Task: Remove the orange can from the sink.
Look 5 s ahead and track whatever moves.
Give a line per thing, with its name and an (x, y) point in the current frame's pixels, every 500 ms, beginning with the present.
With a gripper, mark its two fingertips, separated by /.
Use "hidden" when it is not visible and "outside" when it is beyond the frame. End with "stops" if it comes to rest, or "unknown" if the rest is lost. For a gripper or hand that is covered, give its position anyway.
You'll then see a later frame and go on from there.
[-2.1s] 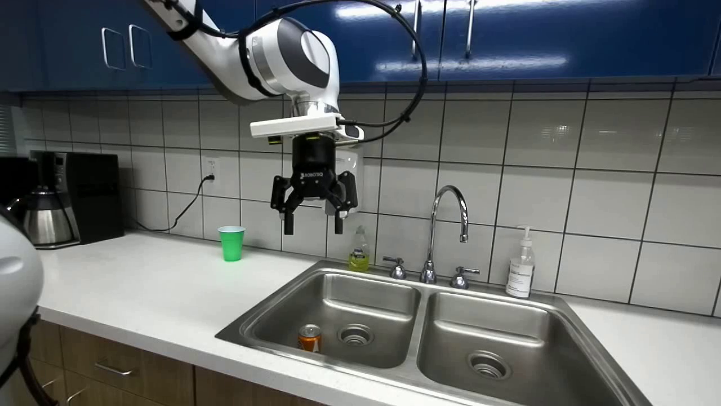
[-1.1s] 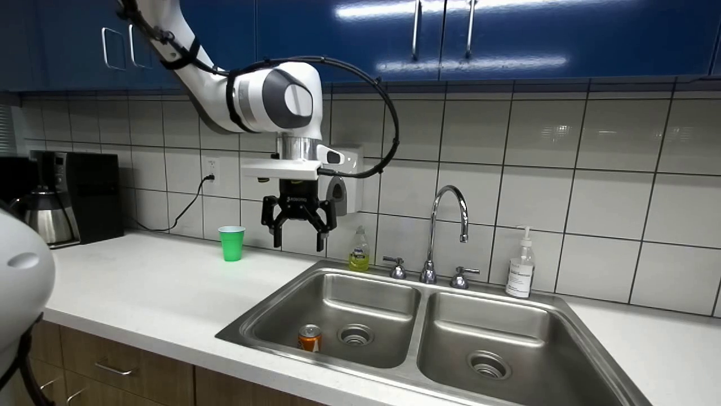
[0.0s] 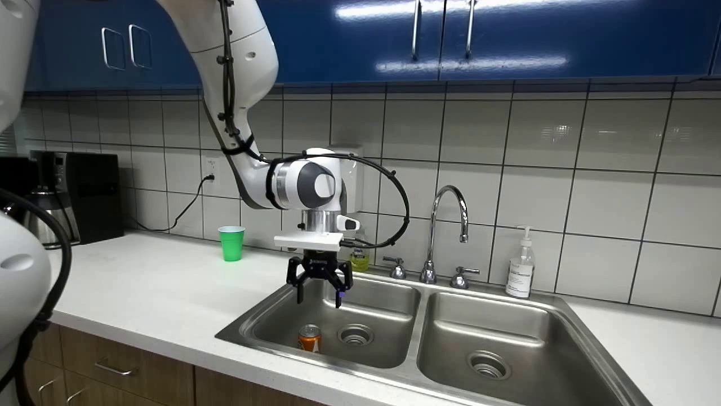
orange can: (310, 346) (310, 346) (310, 346) (310, 346) (310, 346) (310, 346) (310, 346) (311, 339) (315, 322) (318, 305) (303, 294)
gripper: (337, 306)/(301, 303) (331, 328)/(295, 324) (325, 334)/(290, 330) (324, 340)/(289, 336) (325, 345)/(290, 340) (327, 347)/(293, 342) (328, 346)/(294, 341) (322, 347)/(300, 344) (325, 340)/(303, 337) (334, 308)/(312, 305) (324, 284)/(301, 282)

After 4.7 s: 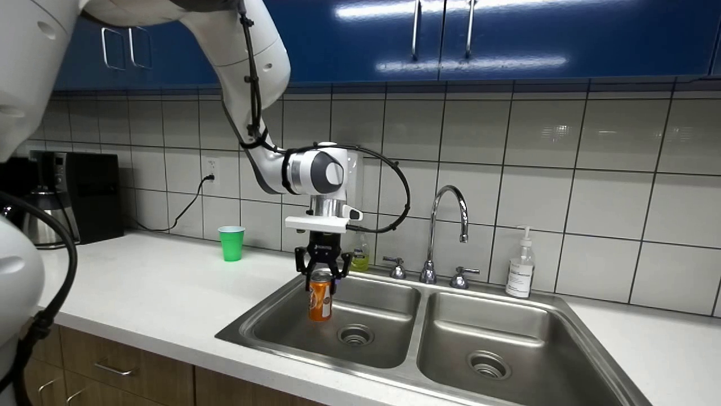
orange can: (320, 298) (288, 291) (257, 285) (226, 279) (211, 289) stops
gripper: (332, 295)/(310, 292) (312, 278)/(288, 277) (276, 270)/(251, 271) (240, 272)/(214, 273) (224, 280)/(198, 282) (223, 285)/(197, 287) (233, 273)/(194, 277) (242, 247)/(203, 251) (267, 240)/(229, 244) (298, 248)/(259, 249) (304, 255)/(264, 255)

